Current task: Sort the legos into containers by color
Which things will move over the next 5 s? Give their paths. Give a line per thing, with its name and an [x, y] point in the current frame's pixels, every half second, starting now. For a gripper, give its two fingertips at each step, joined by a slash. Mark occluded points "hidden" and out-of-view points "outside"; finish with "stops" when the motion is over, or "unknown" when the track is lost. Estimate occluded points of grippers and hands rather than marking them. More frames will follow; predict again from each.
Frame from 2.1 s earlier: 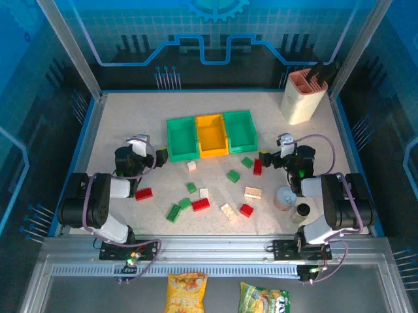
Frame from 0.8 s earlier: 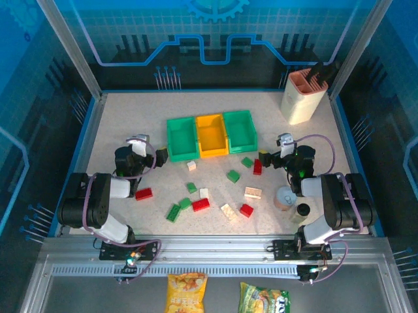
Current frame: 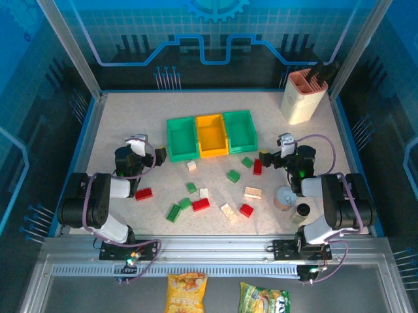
long red lego brick: [257, 167] [257, 167] [257, 167] [257, 167] [257, 167] [257, 167] [257, 167] hidden hidden hidden [236, 136]
robot's left gripper: [142, 144]/[163, 146] [134, 140]/[156, 141] [133, 141]/[153, 135] [140, 134]/[160, 130] [142, 138]/[162, 136] [136, 136]/[157, 135] stops
robot's right gripper: [262, 150]/[281, 142] [263, 148]/[283, 140] [263, 148]/[283, 143] [260, 157]/[275, 156] [254, 162]/[268, 163] [254, 167]/[265, 168] [255, 169]/[262, 170] [256, 159]/[262, 160] [240, 135]/[245, 134] [235, 135]/[240, 134] [233, 139]/[241, 138]

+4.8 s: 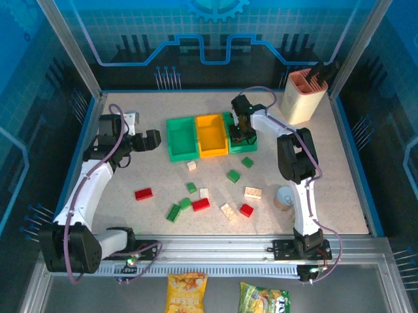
robot's left gripper: [136, 138]/[158, 136] [137, 139]/[158, 137] [149, 151]/[167, 150] [162, 180]/[178, 178] [142, 197]/[162, 190] [130, 202]/[150, 189] [140, 199]/[158, 190] [141, 195]/[160, 189] [142, 194]/[157, 189] [145, 188]/[159, 183] [168, 161]/[182, 159]
robot's right gripper: [234, 140]/[240, 138] [234, 135]/[244, 133] [234, 136]/[245, 135] [233, 142]/[243, 141] [231, 143]/[240, 142] [231, 143]/[240, 143] [231, 145]/[241, 144] [232, 145]/[242, 145] [233, 146]/[243, 146] [235, 145]/[245, 144] [246, 143]/[256, 142]

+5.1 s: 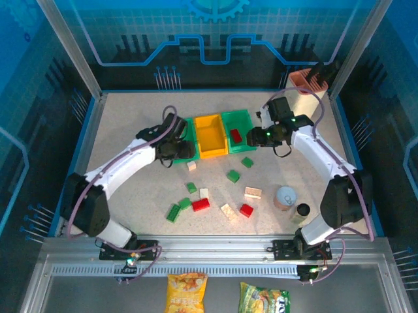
robot's left gripper: [176, 154]/[189, 153] [221, 135]/[231, 141] [236, 128]/[243, 136] [238, 129]/[243, 138] [238, 126]/[244, 137] [237, 127]/[245, 140] [226, 134]/[238, 142] [197, 163]/[212, 164] [185, 167]/[201, 165] [183, 169]/[198, 166] [184, 168]/[195, 166]
robot's right gripper: [249, 142]/[260, 142] [266, 140]/[277, 140] [274, 145]/[285, 146] [274, 146]/[284, 147] [273, 146]/[284, 147] [273, 146]/[283, 147] [261, 150]/[271, 150] [244, 162]/[254, 162] [240, 165]/[250, 164] [242, 164]/[252, 163] [243, 164]/[254, 162]

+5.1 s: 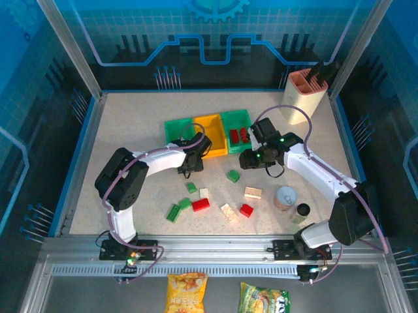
robot's left gripper: [184, 168]/[195, 166] [187, 165]/[195, 164] [186, 159]/[193, 158] [177, 151]/[185, 150] [176, 142]/[183, 141] [178, 138]/[185, 138] [176, 139]/[186, 138] [176, 130]/[186, 128] [162, 135]/[173, 134] [141, 144]/[153, 142] [139, 145]/[150, 143]
robot's right gripper: [243, 164]/[254, 162] [244, 163]/[254, 162] [244, 163]/[254, 162] [244, 163]/[254, 162] [244, 163]/[254, 162] [244, 163]/[255, 162] [245, 164]/[256, 162] [245, 166]/[256, 164] [241, 169]/[251, 167] [230, 175]/[240, 170] [228, 176]/[236, 170]

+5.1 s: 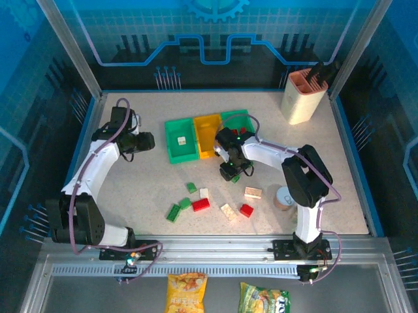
medium green lego brick: [233, 176] [234, 176] [229, 166] [216, 148] [211, 140] [211, 139] [212, 139] hidden hidden hidden [212, 138]
robot's right gripper: [228, 177]/[236, 171] [230, 175]/[235, 171] [225, 166]/[232, 163] [210, 144]/[217, 142] [209, 137]/[215, 136] [209, 137]/[215, 136] [207, 136]/[216, 135] [208, 129]/[217, 128] [211, 146]/[221, 143] [203, 174]/[208, 166] [198, 188]/[195, 176]

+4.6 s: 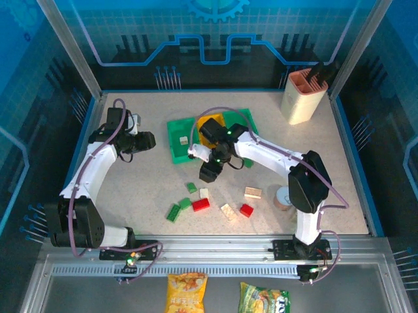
small green lego brick: [191, 188] [191, 188] hidden hidden hidden hidden hidden [215, 140] [214, 141] stops
robot's right gripper: [203, 179]/[207, 170] [197, 191]/[193, 178] [193, 191]/[187, 179] [193, 195]/[188, 185] [192, 194]/[189, 186] [191, 192]/[188, 185] [193, 169]/[195, 163] [212, 146]/[218, 144] [210, 137]/[216, 136] [211, 142]/[217, 141] [211, 146]/[217, 145]

